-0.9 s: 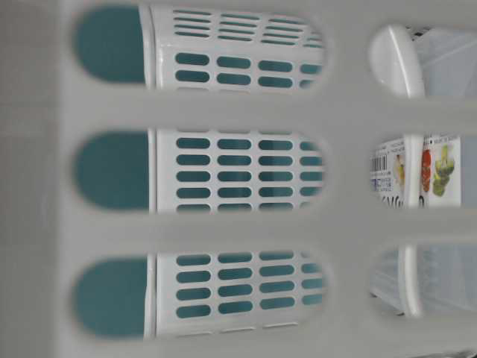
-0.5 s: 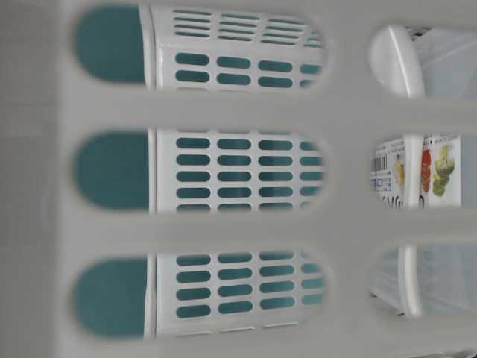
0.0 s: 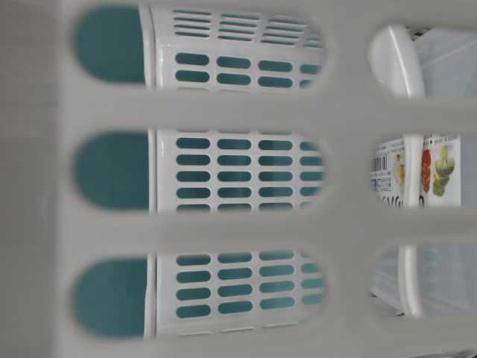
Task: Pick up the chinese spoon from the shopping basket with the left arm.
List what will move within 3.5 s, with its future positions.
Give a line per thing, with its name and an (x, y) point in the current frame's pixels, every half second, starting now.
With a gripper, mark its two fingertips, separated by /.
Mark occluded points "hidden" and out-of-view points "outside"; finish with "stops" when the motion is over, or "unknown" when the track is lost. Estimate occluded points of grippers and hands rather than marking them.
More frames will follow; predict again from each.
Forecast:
white chinese spoon: (402, 134) (402, 134) (402, 134) (405, 134) (355, 134) (272, 134) hidden hidden
black robot gripper: outside (203, 177)/(200, 197) (366, 157)/(335, 173) (424, 155)/(388, 168) (385, 151)/(360, 160) (297, 143)/(287, 148) outside outside

